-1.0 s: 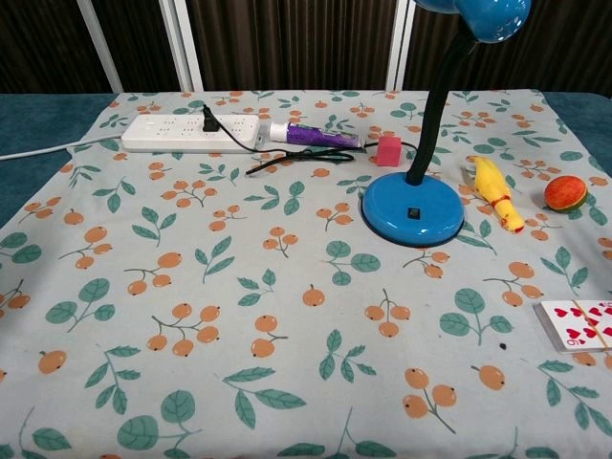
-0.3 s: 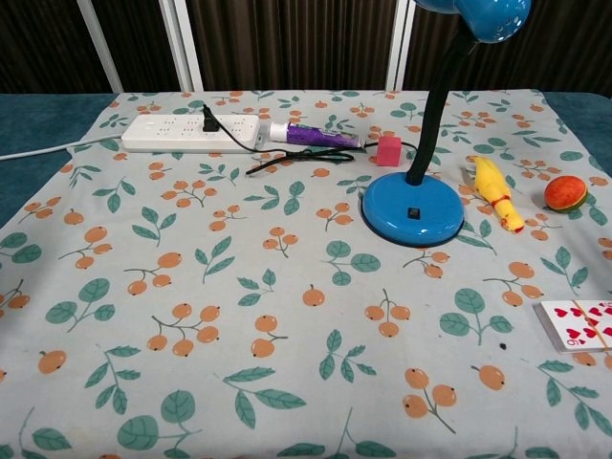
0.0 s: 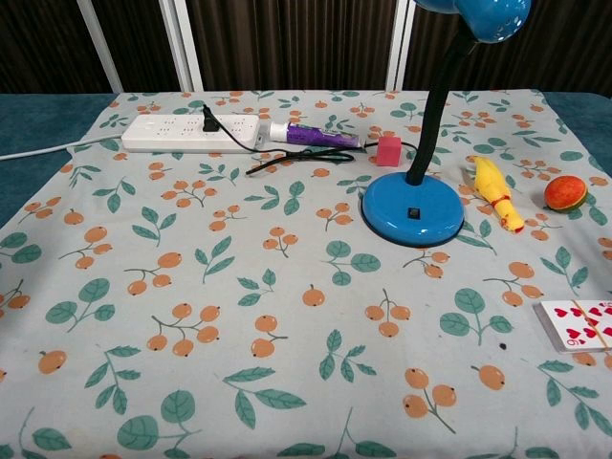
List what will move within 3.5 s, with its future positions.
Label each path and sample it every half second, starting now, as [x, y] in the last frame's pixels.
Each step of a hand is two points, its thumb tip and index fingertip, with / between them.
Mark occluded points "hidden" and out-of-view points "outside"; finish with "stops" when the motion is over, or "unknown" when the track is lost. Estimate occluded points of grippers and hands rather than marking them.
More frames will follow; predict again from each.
robot hand: outside outside [594, 292]/[491, 206] [501, 282]/[422, 210] [488, 277]/[414, 211] [487, 281]/[412, 211] [499, 263]/[423, 190] [522, 238]/[443, 159]

